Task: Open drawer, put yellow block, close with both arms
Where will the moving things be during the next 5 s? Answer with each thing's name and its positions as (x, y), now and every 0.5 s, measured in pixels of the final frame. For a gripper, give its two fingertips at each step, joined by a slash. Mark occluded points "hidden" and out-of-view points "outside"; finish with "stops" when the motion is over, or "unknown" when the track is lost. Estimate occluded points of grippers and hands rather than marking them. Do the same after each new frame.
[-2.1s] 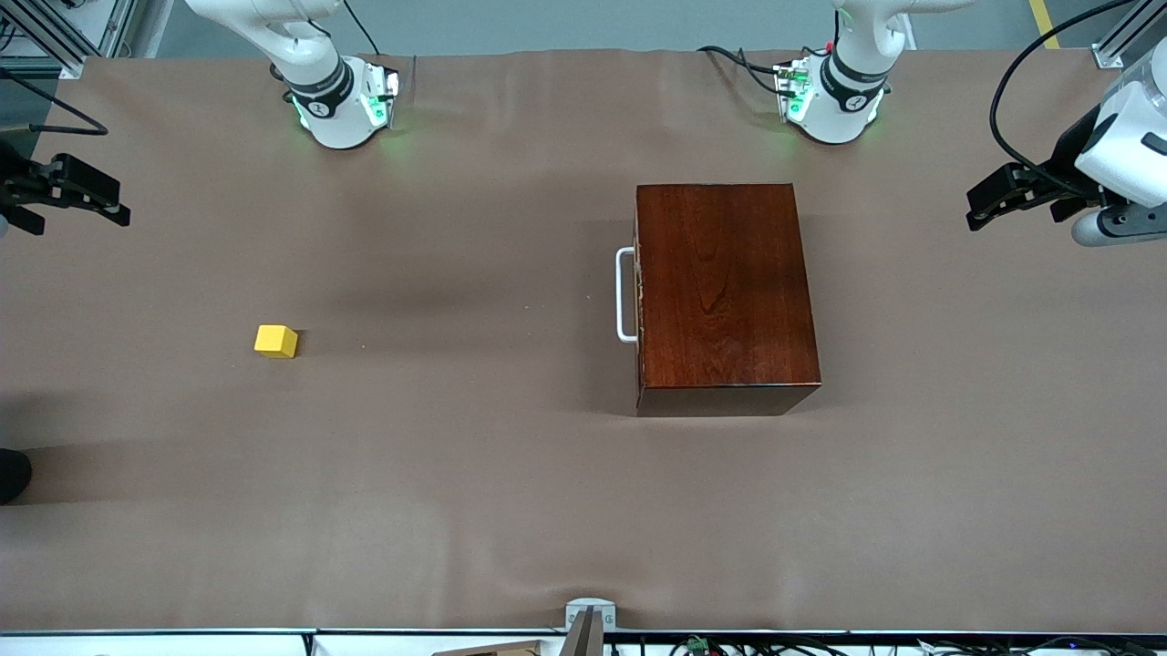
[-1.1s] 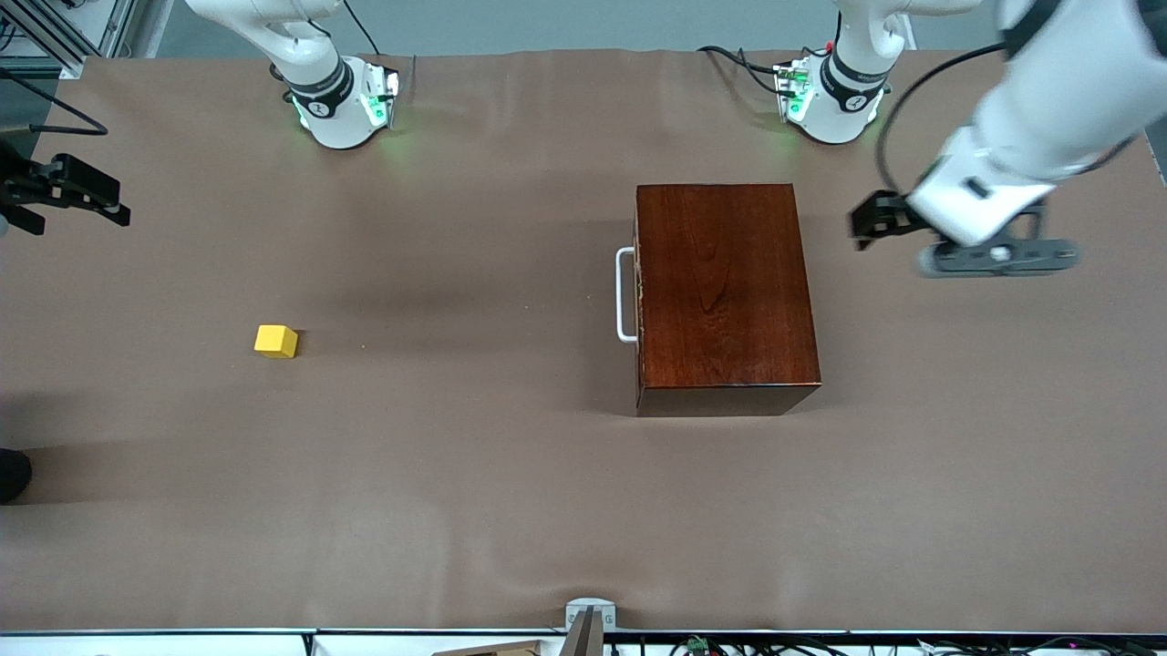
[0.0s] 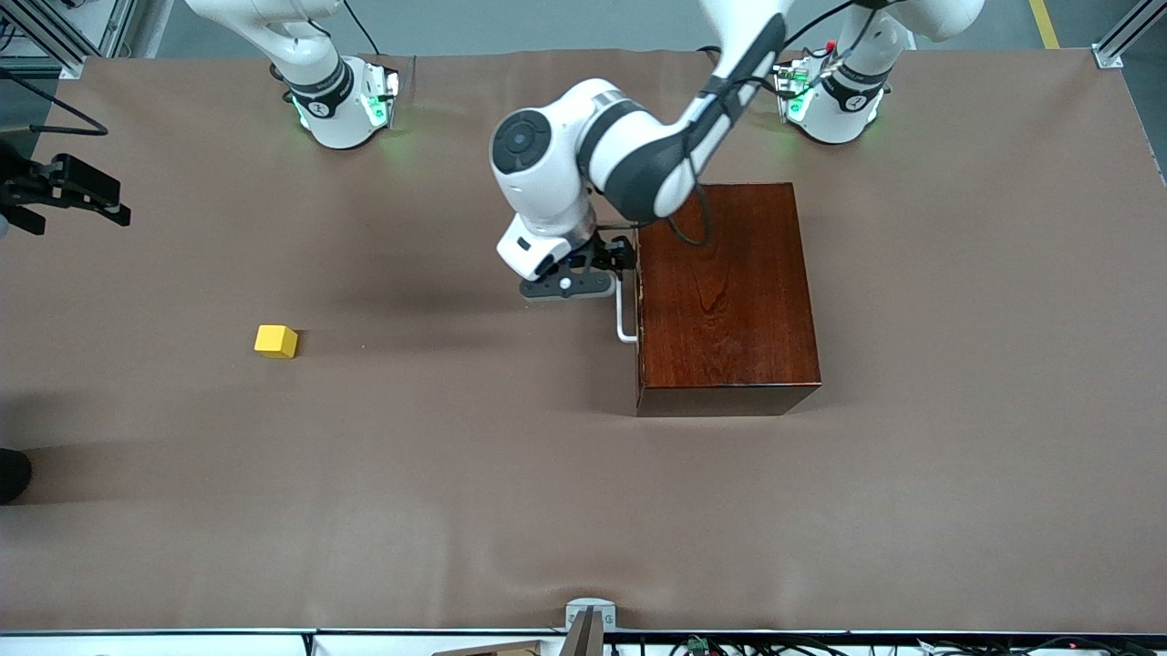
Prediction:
wooden drawer with white handle: (711, 297) (711, 297) (711, 297) (711, 297) (711, 297) (711, 297) (711, 297) (704, 297) (689, 297) (671, 297) (653, 299)
robot's left gripper: (564, 280)/(618, 275) (564, 282)/(614, 277) (566, 287)/(615, 277) (571, 288)/(619, 284) (571, 288)/(619, 285) (571, 290)/(619, 283) (576, 289)/(623, 282) (570, 293)/(617, 286) (550, 295)/(598, 290) (530, 296)/(580, 289) (514, 297)/(564, 289)

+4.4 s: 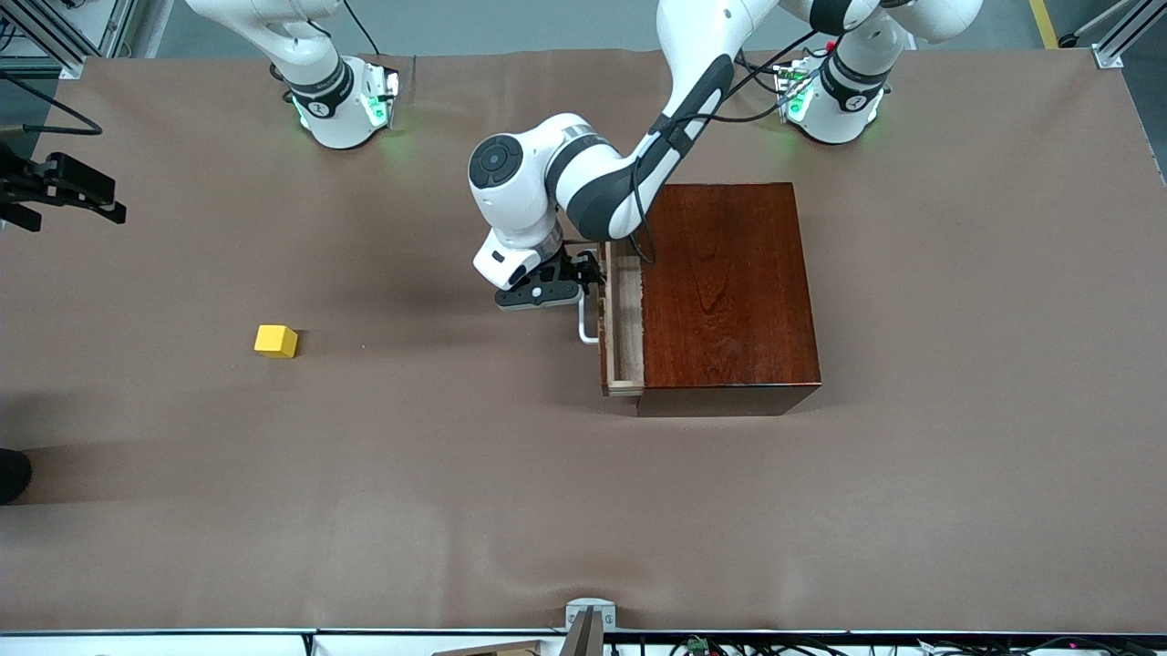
wooden drawer with white handle: (675, 297) (658, 299) (636, 299) stops
robot's left gripper: (534, 295)/(584, 289) (517, 296)/(567, 289) (495, 295)/(546, 288) (473, 291)/(526, 281) (615, 284)/(681, 260) (814, 288)/(888, 262) (970, 246)/(1047, 233) (964, 222)/(1041, 220) (958, 234)/(1034, 231) (936, 229)/(1013, 235) (919, 225)/(996, 235)
robot's right gripper: (42, 223)/(121, 216) (35, 222)/(114, 216) (33, 221)/(112, 215) (35, 220)/(113, 215) (44, 226)/(120, 220) (93, 293)/(159, 290) (153, 335)/(208, 335) (209, 348)/(256, 349) (235, 346)/(279, 347) (262, 342)/(294, 343) (265, 330)/(291, 329)

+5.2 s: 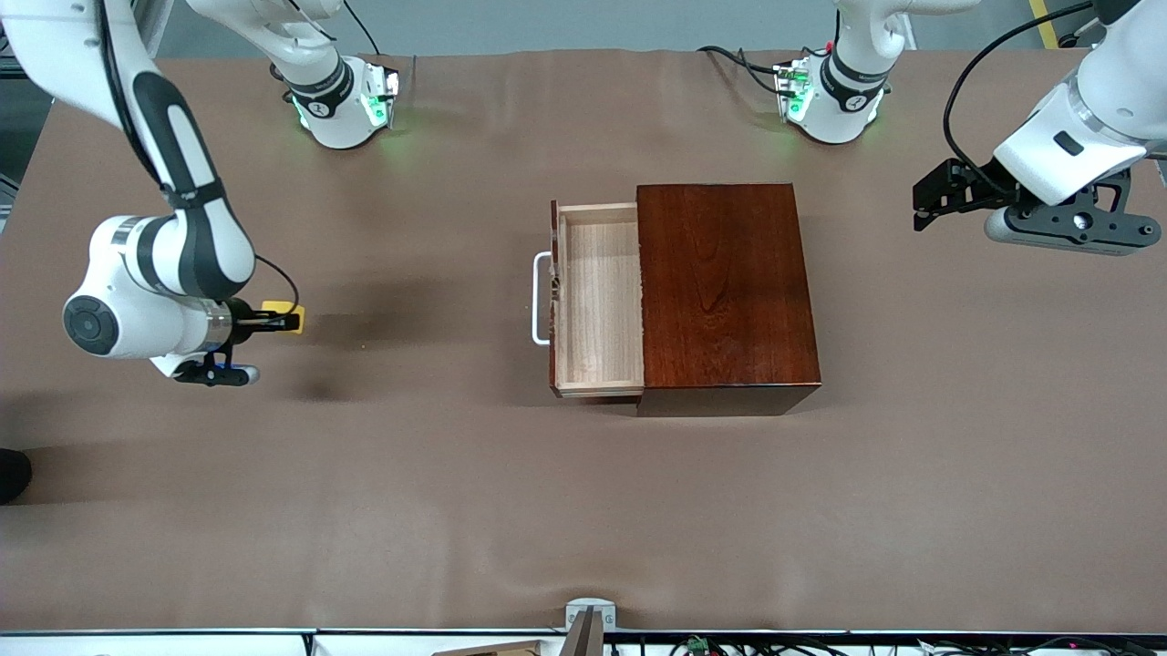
yellow block: (283, 317) (320, 297) (379, 282) (447, 268) (513, 271) (559, 287) (576, 291) (586, 292) stops
robot's right gripper: (267, 318)/(294, 320) (303, 296)/(332, 304) (362, 279)/(389, 296) (430, 259)/(454, 283) (511, 261)/(524, 292) (553, 280)/(560, 311) (573, 283)/(581, 313) (581, 283)/(589, 312) (586, 279)/(593, 308) (577, 274)/(589, 323) (511, 287)/(519, 345)

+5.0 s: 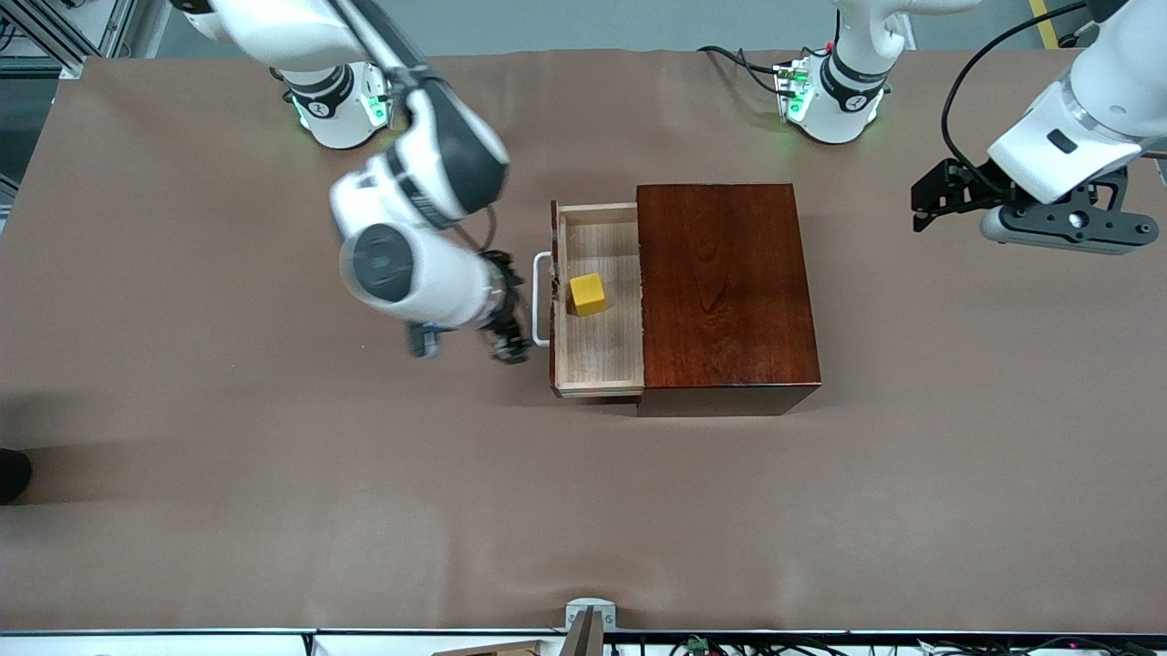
wooden drawer with white handle: (627, 299) (627, 299) (627, 299) (627, 299) (627, 299) (627, 299) (627, 299) (628, 299) (636, 299) (663, 298) (694, 297)
robot's left gripper: (919, 226)/(997, 236) (878, 232)/(953, 246) (798, 234)/(870, 250) (648, 265)/(715, 261) (514, 277)/(571, 261) (432, 296)/(476, 279) (455, 302)/(491, 275) (485, 305)/(517, 273) (501, 304)/(531, 268) (535, 310)/(562, 270) (574, 315)/(599, 273)
robot's right gripper: (520, 284)/(529, 342) (409, 291)/(431, 350) (261, 284)/(296, 335) (162, 249)/(216, 280) (95, 200)/(165, 205) (99, 204)/(169, 200) (88, 209)/(160, 203) stops

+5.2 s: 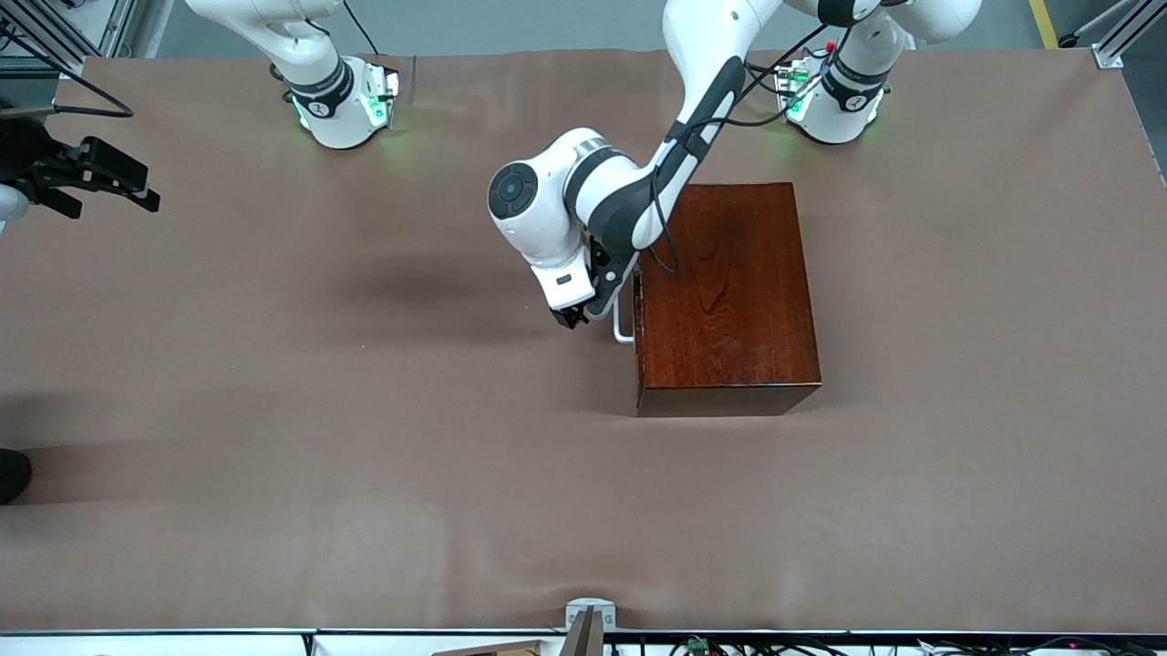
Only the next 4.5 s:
robot's left gripper: (584, 318)/(608, 275) (590, 317)/(613, 274) (556, 304)/(596, 267) (730, 288)/(790, 254) (879, 254)/(950, 236) (977, 218)/(1056, 218) (981, 214)/(1060, 215) (988, 213)/(1068, 213) (981, 198)/(1060, 197) (986, 200)/(1066, 198)

